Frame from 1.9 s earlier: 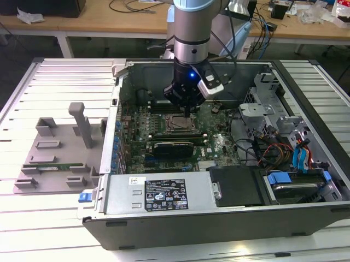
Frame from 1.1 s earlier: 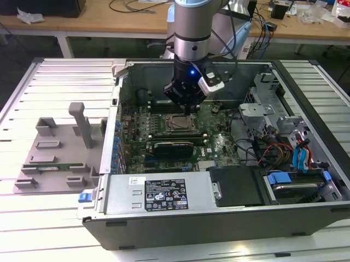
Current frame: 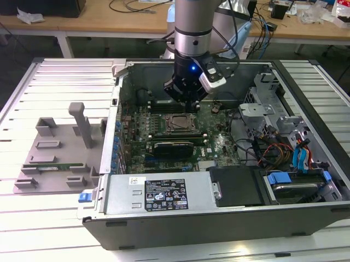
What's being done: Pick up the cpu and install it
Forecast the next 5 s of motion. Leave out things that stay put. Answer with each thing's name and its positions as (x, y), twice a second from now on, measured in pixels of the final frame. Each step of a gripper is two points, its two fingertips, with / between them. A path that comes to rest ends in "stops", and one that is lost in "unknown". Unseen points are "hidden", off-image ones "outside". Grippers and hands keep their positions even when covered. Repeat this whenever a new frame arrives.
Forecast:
gripper: (187, 112)/(187, 112) (188, 113)/(188, 113) (188, 112)/(188, 112) (188, 112)/(188, 112) (188, 112)/(188, 112) (188, 113)/(188, 113) (189, 115)/(188, 115) (189, 118)/(189, 118) (190, 122)/(190, 122) (190, 125)/(190, 125) (189, 127)/(188, 127)

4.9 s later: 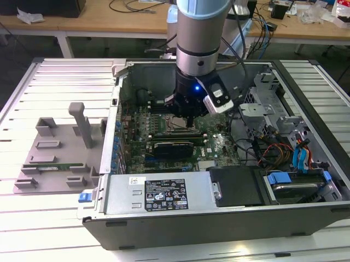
gripper: (189, 127)/(189, 127) (183, 127)/(182, 127) (178, 129)/(177, 129) (175, 134)/(174, 134) (170, 134)/(170, 134) (166, 135)/(166, 135) (165, 134)/(165, 134) (164, 133)/(164, 133) (164, 134)/(164, 134) (165, 132)/(164, 132) (170, 132)/(170, 132)

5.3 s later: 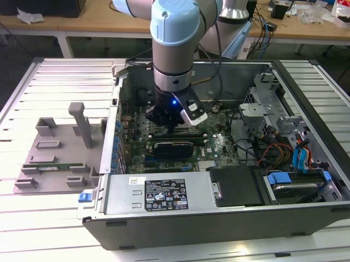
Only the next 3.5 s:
gripper: (171, 133)/(171, 133) (173, 133)/(173, 133) (177, 132)/(177, 132) (178, 127)/(178, 127) (180, 124)/(180, 124) (181, 120)/(181, 120) (182, 117)/(182, 117) (182, 113)/(182, 113)

